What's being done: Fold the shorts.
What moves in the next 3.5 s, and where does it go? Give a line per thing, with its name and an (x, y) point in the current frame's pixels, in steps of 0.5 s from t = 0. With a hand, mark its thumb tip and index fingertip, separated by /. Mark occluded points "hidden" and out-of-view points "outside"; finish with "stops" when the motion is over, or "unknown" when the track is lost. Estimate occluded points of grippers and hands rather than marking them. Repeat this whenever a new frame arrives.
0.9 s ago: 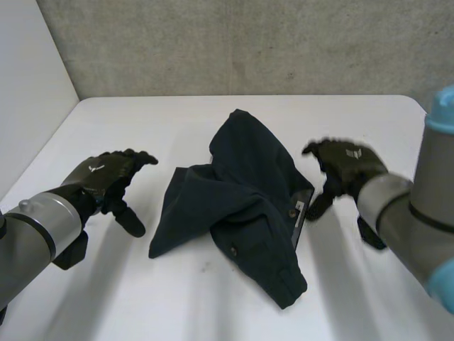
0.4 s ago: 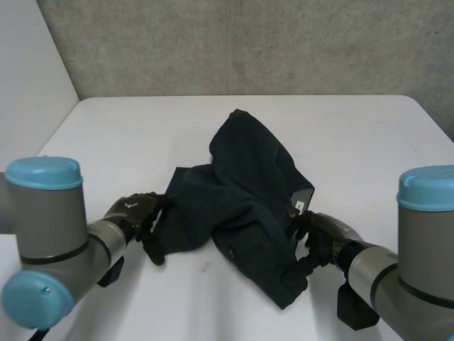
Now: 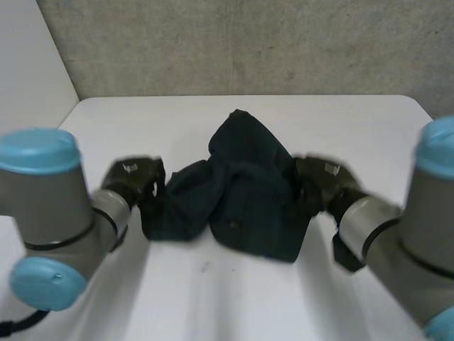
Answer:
dark navy shorts: (233, 195) (235, 206) (236, 210) (240, 207) (246, 199) (228, 220) (240, 97) (219, 123)
left robot hand: (152, 208)/(162, 195) (138, 222)/(148, 202) (144, 282)/(157, 234) (149, 279)/(161, 234) (152, 234)/(160, 212) (128, 209)/(141, 189) outside (128, 148)/(135, 133)
right robot hand: (300, 210)/(294, 189) (311, 209)/(299, 185) (313, 216)/(301, 193) (317, 210)/(306, 188) (322, 195)/(312, 173) (338, 202)/(327, 182) outside (301, 139)/(292, 122)

